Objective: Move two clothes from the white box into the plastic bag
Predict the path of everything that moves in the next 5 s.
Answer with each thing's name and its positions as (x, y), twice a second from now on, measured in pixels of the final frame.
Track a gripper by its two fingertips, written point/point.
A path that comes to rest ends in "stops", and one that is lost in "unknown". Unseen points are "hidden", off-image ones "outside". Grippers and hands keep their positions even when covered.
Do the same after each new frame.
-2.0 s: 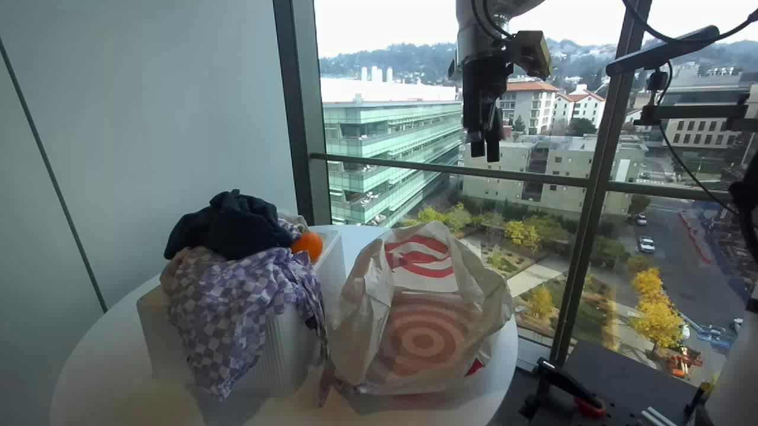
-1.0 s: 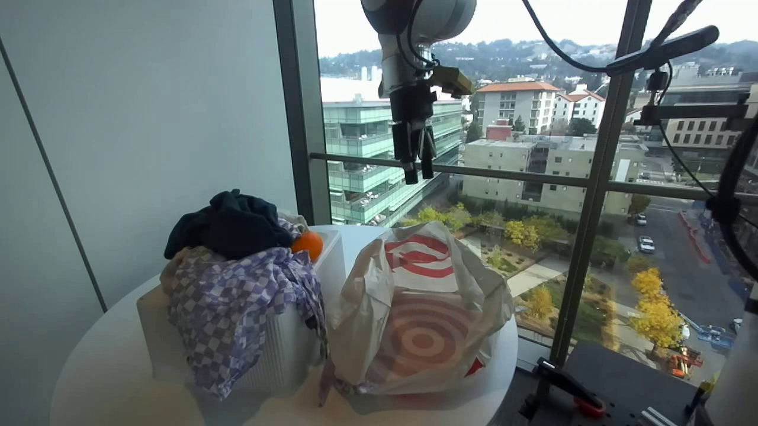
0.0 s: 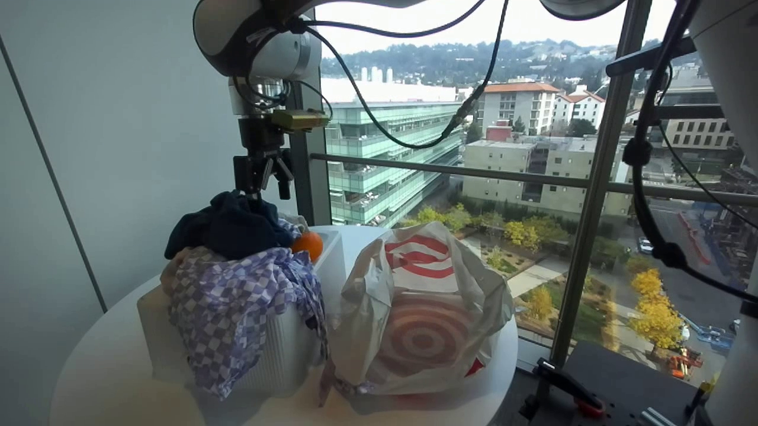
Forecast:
dark navy garment: (231, 227) (229, 234) (230, 234) (256, 210) (286, 182) (320, 157) (404, 177) (429, 199) (443, 187) (450, 196) (444, 234)
gripper: (287, 198)/(262, 210) (264, 227)/(242, 242) (259, 237)/(251, 243) (240, 184)/(239, 185) (267, 116)/(264, 117) (327, 75)/(324, 75) (419, 102)/(417, 102) (443, 125)/(441, 126) (459, 107)/(456, 107) (464, 129)/(461, 129) (451, 163)/(448, 164)

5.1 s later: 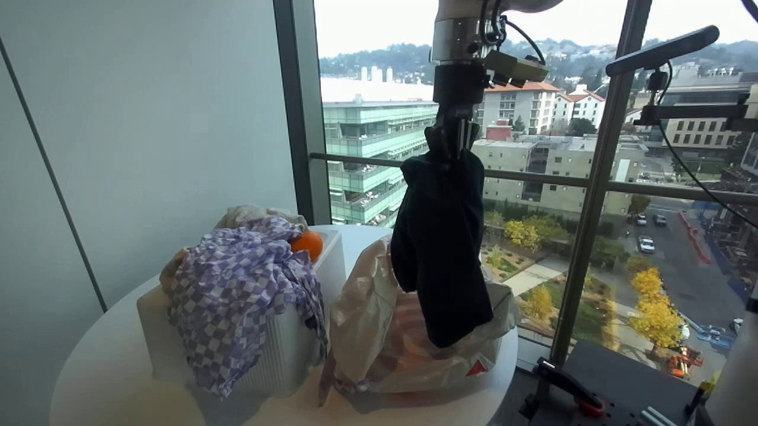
dark navy garment: (441, 246) (439, 285) (430, 298) (406, 255) (393, 235) (397, 250) (400, 265) (405, 280) (407, 286) stops
white and red plastic bag: (420, 316) (421, 319) (418, 322) (409, 306) (404, 297) stops
gripper: (450, 182)/(447, 183) (454, 238)/(451, 240) (434, 256)/(431, 259) (398, 187)/(396, 189) (389, 185)/(387, 187) (394, 193)/(392, 194) (403, 215)/(401, 216) (407, 249)/(405, 251) (410, 267)/(409, 268) (415, 246)/(405, 250) (414, 209)/(396, 212)

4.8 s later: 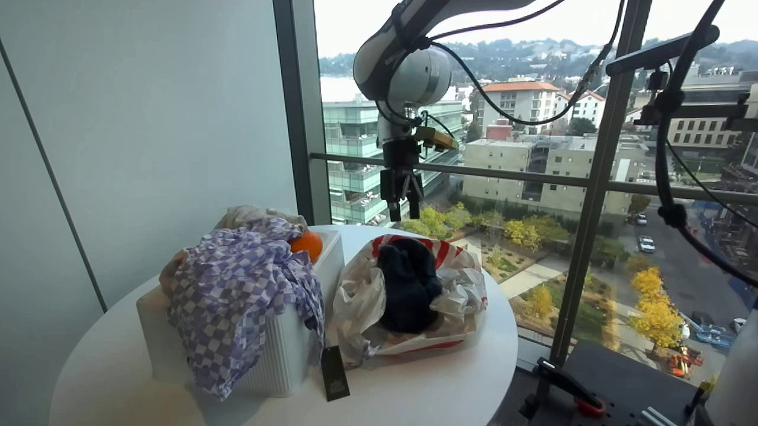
purple checkered garment: (240, 299) (240, 299) (240, 299) (240, 299) (240, 299) (240, 299) (240, 299) (240, 299) (239, 293) (245, 245) (281, 178)
gripper: (416, 220)/(399, 224) (407, 202)/(390, 207) (390, 204)/(377, 212) (357, 210)/(347, 224) (320, 224)/(318, 242) (287, 241)/(291, 258) (269, 245)/(279, 262) (276, 267)/(283, 275) (273, 257)/(274, 259) (258, 183)/(259, 186) (288, 108)/(287, 111)

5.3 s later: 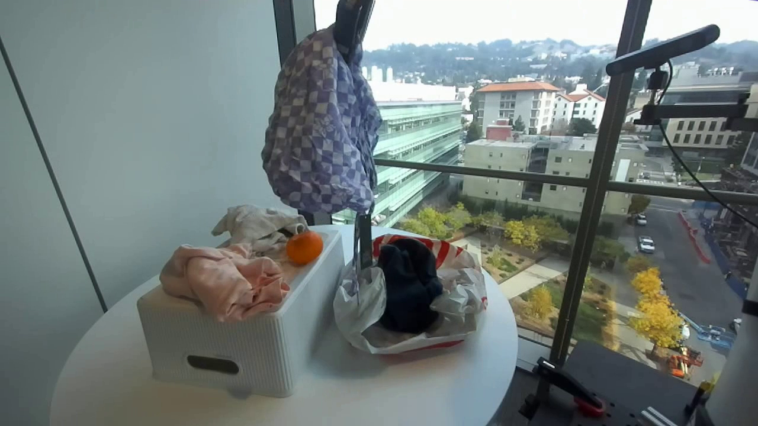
purple checkered garment: (321, 127) (359, 166) (397, 206) (427, 233) (439, 235) (450, 237) (439, 248) (414, 252) (409, 257) (414, 269) (420, 278)
gripper: (341, 66)/(339, 68) (413, 82)/(411, 83) (420, 148)/(418, 150) (445, 190)/(444, 192) (460, 200)/(459, 203) (471, 188)/(469, 190) (439, 207)/(438, 209) (395, 213)/(394, 215) (390, 215)/(390, 217) (408, 240)/(408, 242) (414, 274)/(413, 276)

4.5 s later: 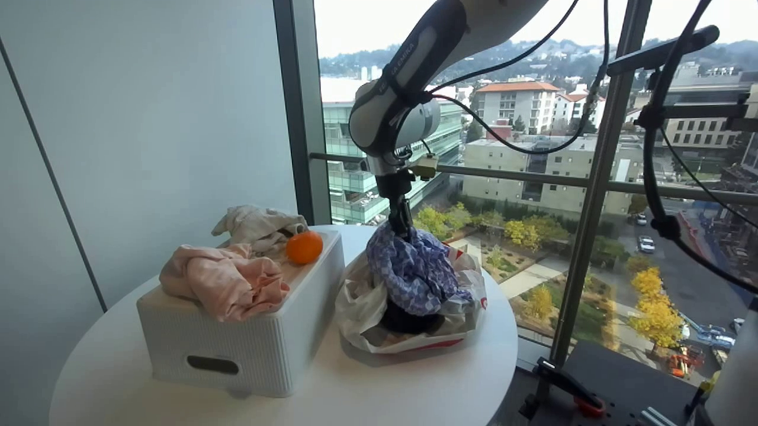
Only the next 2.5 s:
gripper: (409, 242)/(408, 244) (415, 275)/(414, 277) (421, 284)/(419, 286) (424, 263)/(418, 268) (406, 221)/(394, 228) (372, 193)/(361, 208)

